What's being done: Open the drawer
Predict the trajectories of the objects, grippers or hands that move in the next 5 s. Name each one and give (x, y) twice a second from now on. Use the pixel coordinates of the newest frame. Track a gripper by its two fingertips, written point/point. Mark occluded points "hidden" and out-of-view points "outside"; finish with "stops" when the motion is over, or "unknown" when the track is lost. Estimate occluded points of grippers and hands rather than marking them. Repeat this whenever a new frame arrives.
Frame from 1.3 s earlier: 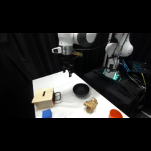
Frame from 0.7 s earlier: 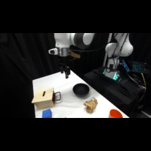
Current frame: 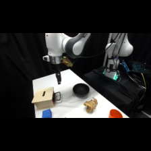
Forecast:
wooden box with red-fronted drawer: (45, 98) (45, 98) (45, 98) (45, 98) (45, 98) (46, 98) (47, 98) (48, 98) (50, 98) (52, 98) (52, 98)
gripper: (58, 77)/(59, 84) (56, 82)/(56, 89) (55, 84)/(55, 91) (57, 86)/(56, 92) (57, 88)/(57, 95) (58, 90)/(58, 97) (59, 90)/(60, 97) (63, 90)/(64, 97) (66, 89)/(67, 95) (68, 87)/(70, 93) (70, 84)/(74, 90)

